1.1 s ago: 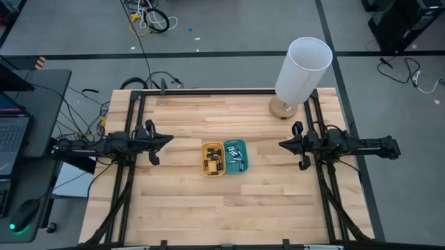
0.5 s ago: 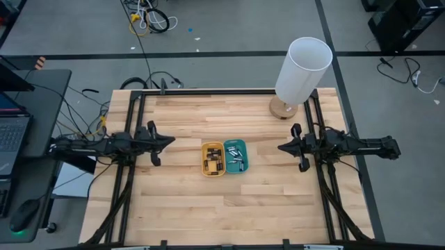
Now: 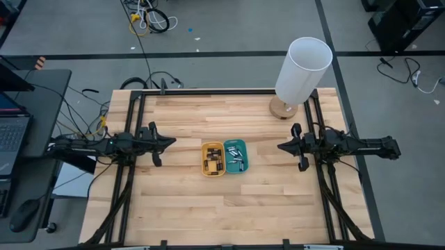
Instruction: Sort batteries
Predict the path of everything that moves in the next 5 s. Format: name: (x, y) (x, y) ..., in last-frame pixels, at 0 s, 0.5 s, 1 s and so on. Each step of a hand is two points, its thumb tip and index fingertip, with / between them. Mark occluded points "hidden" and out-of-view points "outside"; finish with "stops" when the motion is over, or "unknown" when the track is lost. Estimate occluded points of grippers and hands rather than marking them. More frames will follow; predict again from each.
human hand: outside outside outside outside outside outside (1, 245)/(17, 224) (7, 218)/(24, 204) (9, 214)/(26, 202) stops

